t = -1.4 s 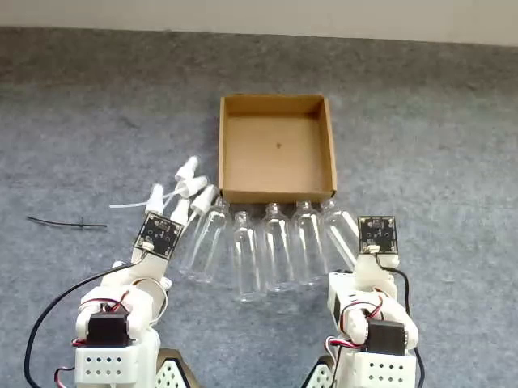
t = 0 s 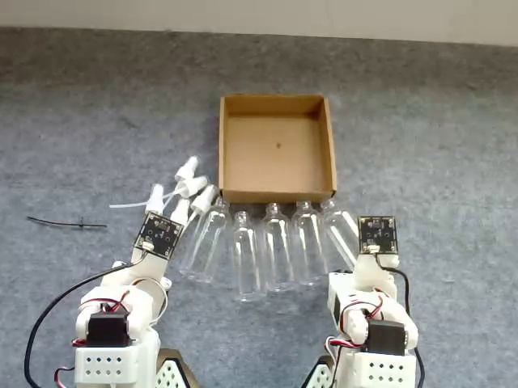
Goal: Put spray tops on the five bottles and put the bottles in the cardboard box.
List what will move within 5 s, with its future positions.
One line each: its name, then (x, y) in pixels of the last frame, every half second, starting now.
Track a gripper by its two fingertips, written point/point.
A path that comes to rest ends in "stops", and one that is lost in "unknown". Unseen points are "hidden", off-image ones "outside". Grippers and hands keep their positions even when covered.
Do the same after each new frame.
left gripper: (148, 245)/(156, 248) (148, 245)/(156, 248) (148, 245)/(156, 248) (148, 245)/(156, 248) (148, 245)/(156, 248) (148, 245)/(156, 248) (148, 245)/(156, 248) (148, 246)/(156, 250) (149, 248)/(157, 252) (147, 251)/(157, 258) (144, 257)/(157, 267)
right gripper: (359, 259)/(369, 259) (359, 259)/(369, 259) (359, 259)/(369, 259) (359, 259)/(369, 259) (359, 259)/(369, 259) (359, 259)/(369, 259) (359, 259)/(369, 259) (358, 254)/(374, 256) (357, 248)/(382, 251) (352, 238)/(383, 239) (341, 226)/(374, 215)

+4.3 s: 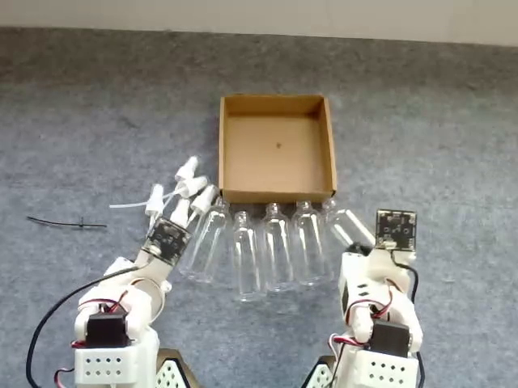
clear plastic bottle: (353, 234) (353, 238) (354, 242) (355, 245) (351, 251) (365, 249) (387, 238) (375, 260) (375, 260) (367, 264) (366, 264)
white spray top with tube: (151, 221) (151, 221) (151, 221) (151, 221) (151, 221) (151, 221) (151, 221) (151, 221) (151, 221) (151, 221) (148, 209)
left gripper: (149, 249)/(157, 254) (145, 255)/(157, 263) (142, 259)/(157, 271) (142, 259)/(157, 271) (142, 259)/(157, 271) (132, 250)/(151, 262) (105, 226)/(136, 241) (74, 168)/(107, 179) (91, 160)/(119, 168) (138, 189)/(159, 193) (144, 192)/(157, 194)
right gripper: (356, 243)/(387, 248) (345, 231)/(378, 224) (334, 222)/(369, 207) (326, 229)/(364, 215) (331, 238)/(364, 226) (345, 224)/(378, 218) (360, 192)/(399, 194) (347, 221)/(387, 218) (347, 221)/(387, 218) (344, 230)/(384, 226) (344, 230)/(383, 227)

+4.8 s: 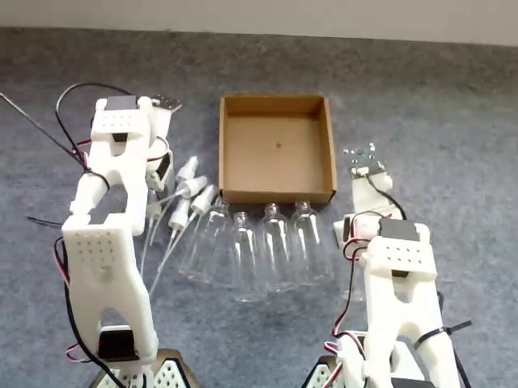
clear plastic bottle: (367, 264) (366, 265) (317, 211) (290, 182) (269, 211) stops
white spray top with tube: (151, 221) (143, 191) (107, 139) (94, 121) (243, 94) (289, 99) (280, 145) (275, 168) (274, 173) (273, 180) (273, 183)
left gripper: (146, 203)/(159, 205) (141, 175)/(154, 177) (94, 105)/(119, 107) (68, 71)/(104, 72) (231, 43)/(268, 56) (286, 48)/(319, 61) (274, 113)/(299, 127) (263, 131)/(288, 146) (254, 116)/(282, 134) (255, 119)/(282, 135) (260, 128)/(282, 137)
right gripper: (344, 230)/(384, 226) (343, 231)/(383, 228) (296, 188)/(338, 180) (266, 164)/(307, 148) (244, 196)/(277, 175) (244, 196)/(279, 175) stops

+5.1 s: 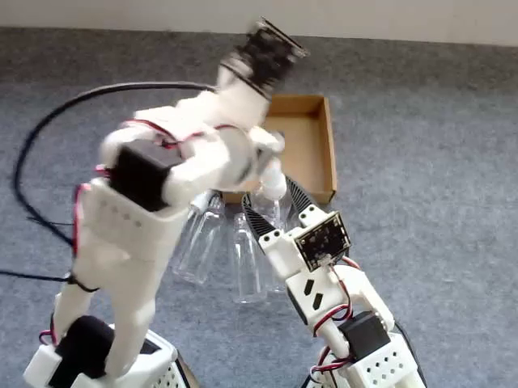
clear plastic bottle: (271, 211) (273, 209) (274, 209) (287, 190) (257, 101) (251, 102) (246, 104) (244, 103) (248, 106) hidden hidden
white spray top with tube: (273, 183) (277, 183) (278, 184) (299, 171) (267, 71) (256, 74) (245, 77) (245, 76) (250, 81) hidden hidden
left gripper: (259, 127)/(282, 136) (233, 139)/(248, 147) (257, 155)/(271, 163) (162, 175)/(175, 181) (132, 212)/(143, 216) (132, 208)/(144, 212) (133, 205)/(145, 208) stops
right gripper: (245, 194)/(282, 175) (248, 192)/(284, 173) (248, 192)/(285, 174) (266, 174)/(308, 161) (237, 80)/(279, 67) (231, 84)/(271, 73) (224, 89)/(262, 79) (224, 88)/(263, 80) (226, 97)/(270, 84) (221, 82)/(267, 69) (214, 61)/(261, 50)

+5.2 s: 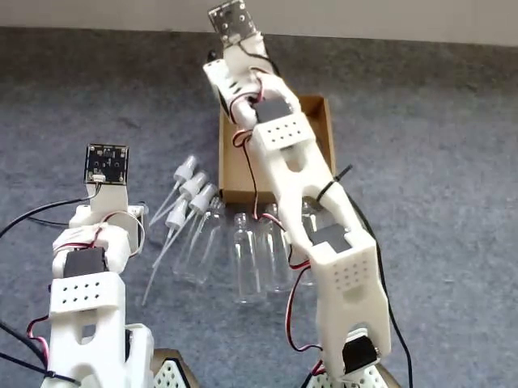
clear plastic bottle: (310, 245) (310, 245) (310, 245) (310, 245) hidden hidden hidden hidden (441, 259) (439, 256) (435, 251)
left gripper: (133, 205)/(145, 208) (134, 206)/(146, 209) (134, 207)/(147, 211) (135, 209)/(147, 212) (136, 209)/(148, 212) (137, 209)/(149, 212) (138, 209)/(150, 213) (142, 213)/(154, 217) stops
right gripper: (211, 53)/(258, 42) (242, 71)/(287, 62) (273, 89)/(315, 81) (301, 126)/(340, 118) (327, 165)/(363, 162) (352, 204)/(387, 206) (378, 242)/(410, 250) (404, 249)/(437, 261) (409, 243)/(444, 256) (402, 232)/(441, 245) (399, 227)/(443, 239)

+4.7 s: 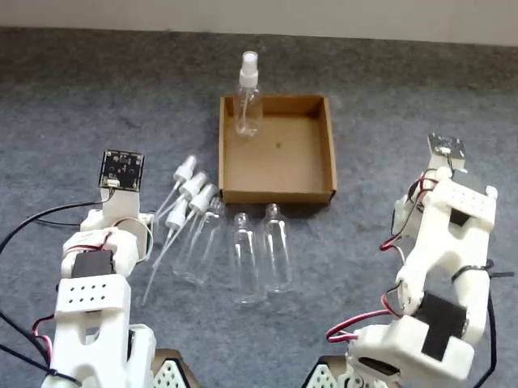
clear plastic bottle: (437, 254) (434, 249) (434, 249) (430, 249) (428, 249) (430, 248) (431, 248) (431, 248) (435, 239) (438, 220) (413, 199)
right gripper: (397, 226)/(438, 239) (400, 227)/(446, 239) (401, 233)/(446, 242) (398, 242)/(445, 246) (396, 245)/(444, 247) (399, 241)/(444, 246) (401, 237)/(442, 243) (400, 237)/(438, 241) (408, 226)/(445, 232) (417, 199)/(454, 208) (394, 172)/(431, 178)

